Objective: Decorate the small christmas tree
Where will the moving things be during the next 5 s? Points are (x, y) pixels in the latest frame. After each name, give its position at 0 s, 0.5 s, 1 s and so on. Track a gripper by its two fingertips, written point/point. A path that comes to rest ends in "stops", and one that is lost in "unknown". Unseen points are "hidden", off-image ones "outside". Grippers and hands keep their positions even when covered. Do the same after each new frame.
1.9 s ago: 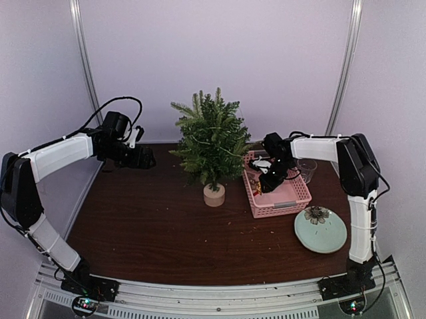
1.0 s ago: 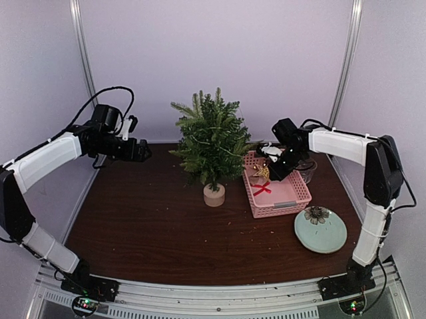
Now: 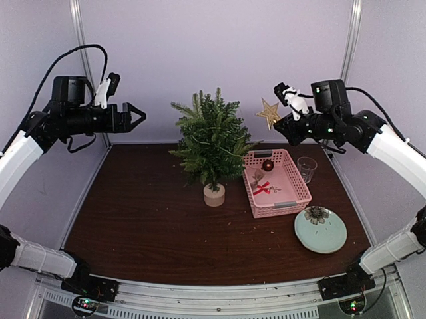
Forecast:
gold star tree topper: (269, 114) (244, 80) (218, 83) (219, 83) (215, 77) (209, 57) (228, 70) (227, 74) (227, 78) (227, 82) (227, 86)
robot's left gripper: (126, 118)/(146, 117) (167, 90)/(184, 92) (208, 102)/(224, 105) (214, 95)/(218, 95) (212, 88)/(212, 88) (209, 67)/(209, 67) (224, 81)/(224, 81) (222, 84)/(222, 84) (222, 85)/(222, 85) (222, 89)/(222, 89) (222, 95)/(222, 95)
robot's right gripper: (275, 126)/(277, 124) (248, 93)/(251, 91) (224, 102)/(228, 100) (222, 104)/(226, 102) (210, 112)/(238, 101) (249, 107)/(284, 100) (259, 116)/(291, 110) (264, 114)/(295, 109) stops

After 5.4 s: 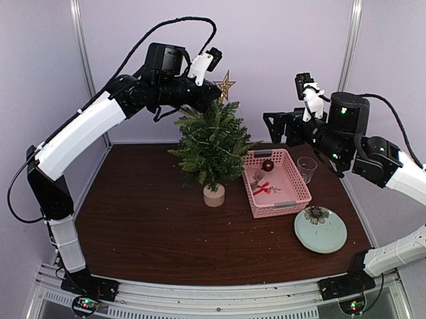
robot's left gripper: (219, 94)/(219, 94) (214, 96)/(220, 99) (199, 82)/(214, 89) (190, 88)/(204, 97) (177, 99)/(190, 108) (171, 102)/(185, 109) (166, 99)/(180, 104) (157, 100)/(174, 103) (166, 104)/(180, 107) (172, 106)/(184, 109) (175, 106)/(186, 108)
robot's right gripper: (265, 115)/(295, 111) (265, 115)/(295, 111) (265, 115)/(295, 111) (258, 94)/(283, 92) (251, 70)/(260, 74) (242, 67)/(244, 71) (237, 83)/(239, 85) (234, 79)/(235, 80) (230, 82)/(230, 83) (230, 91)/(230, 91) (235, 89)/(235, 89)

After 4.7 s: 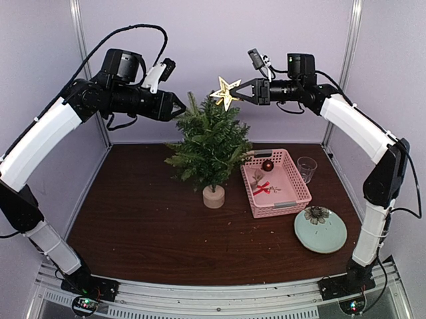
gold star tree topper: (226, 93) (232, 90) (237, 100) (240, 100) (247, 98) (255, 106) (248, 138) (247, 141) (245, 138) (239, 112) (238, 68)
robot's left gripper: (173, 107)/(185, 109) (176, 106)/(187, 108) (178, 107)/(188, 110) (179, 104)/(189, 107) (174, 101)/(185, 106) (181, 89)/(187, 96) (222, 122)/(225, 130) (233, 132)/(235, 136) (237, 141)/(237, 141) (224, 101)/(224, 101) (227, 73)/(227, 73)
robot's right gripper: (231, 93)/(231, 93) (237, 89)/(237, 89) (231, 101)/(232, 101) (235, 104)/(235, 104) (241, 99)/(241, 99) (251, 106)/(251, 106) (242, 141)/(242, 141) (241, 145)/(241, 145) (241, 148)/(240, 146) (253, 114)/(257, 111) (246, 73)/(244, 77)

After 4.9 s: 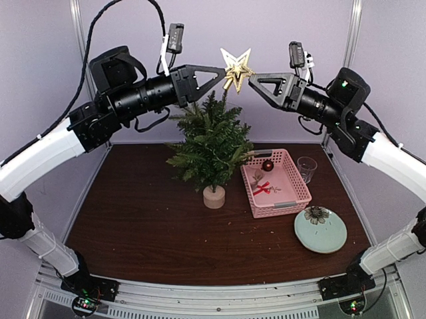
gold star tree topper: (238, 70) (238, 63) (237, 62) (240, 72) (237, 81) (231, 83) (230, 85) (229, 85) (225, 91) (222, 100) (222, 100)
small green christmas tree: (211, 146) (211, 146) (211, 146) (211, 146) (211, 146) (211, 146) (211, 146) (211, 146) (211, 146) (202, 144) (200, 144)
robot's left gripper: (224, 73)/(224, 73) (226, 68)/(226, 68) (221, 68)/(225, 67) (176, 70)/(200, 69) (158, 80)/(186, 81) (158, 86)/(186, 88) (157, 85)/(184, 88) (156, 85)/(184, 87) (157, 88)/(185, 91) (158, 88)/(185, 91) (145, 86)/(170, 87)
robot's right gripper: (250, 78)/(249, 82) (236, 73)/(235, 76) (236, 71)/(236, 71) (247, 73)/(247, 73) (234, 93)/(234, 93) (231, 91)/(231, 91) (229, 94)/(229, 94) (228, 93)/(228, 93) (224, 101)/(224, 101) (222, 109)/(222, 109) (222, 110)/(222, 110)

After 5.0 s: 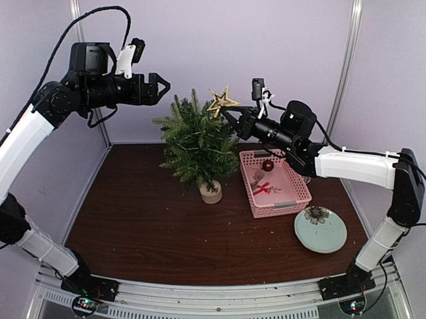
gold star tree topper: (222, 100) (223, 100) (232, 97) stops
small green christmas tree: (200, 144) (201, 144) (207, 143) stops
robot's left gripper: (145, 86)/(170, 87) (152, 102)/(171, 103) (170, 110)/(183, 110) (172, 108)/(184, 108) (172, 108)/(184, 108) (166, 103)/(185, 102) (138, 95)/(158, 92) (141, 105)/(162, 101) (145, 108)/(166, 104) (148, 108)/(169, 105) (148, 104)/(170, 101)
robot's right gripper: (222, 110)/(222, 110) (224, 108)/(224, 108) (229, 108)/(229, 108) (227, 112)/(229, 111) (226, 117)/(233, 115) (233, 119)/(243, 116) (270, 135)/(283, 133) (275, 160)/(286, 159) (266, 166)/(279, 166) (263, 164)/(276, 164) (263, 167)/(274, 167)

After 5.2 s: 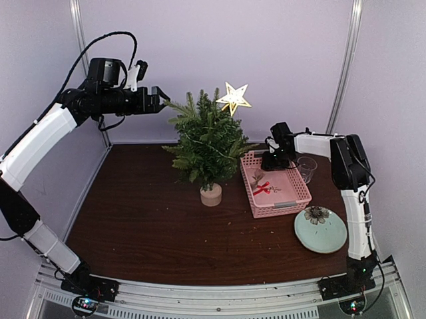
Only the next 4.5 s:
dark red ball ornament: (268, 165) (274, 149) (280, 130) (276, 130) (264, 146) (259, 164) (257, 169) (256, 169) (256, 167) (254, 164)
robot's left gripper: (148, 104)/(170, 102) (147, 111)/(167, 110) (141, 118)/(159, 118) (154, 137)/(164, 149) (208, 160)/(210, 176) (239, 163)/(240, 177) (243, 171)/(243, 181) (242, 175)/(241, 185) (244, 180)/(243, 188) (242, 182)/(242, 182)
robot's right gripper: (264, 167)/(273, 167) (270, 147)/(279, 148) (274, 130)/(282, 130) (267, 132)/(272, 131) (259, 161)/(258, 153) (252, 179)/(252, 169) (251, 180)/(251, 170) (250, 179)/(251, 169) (250, 178)/(251, 168) (249, 174)/(251, 163)

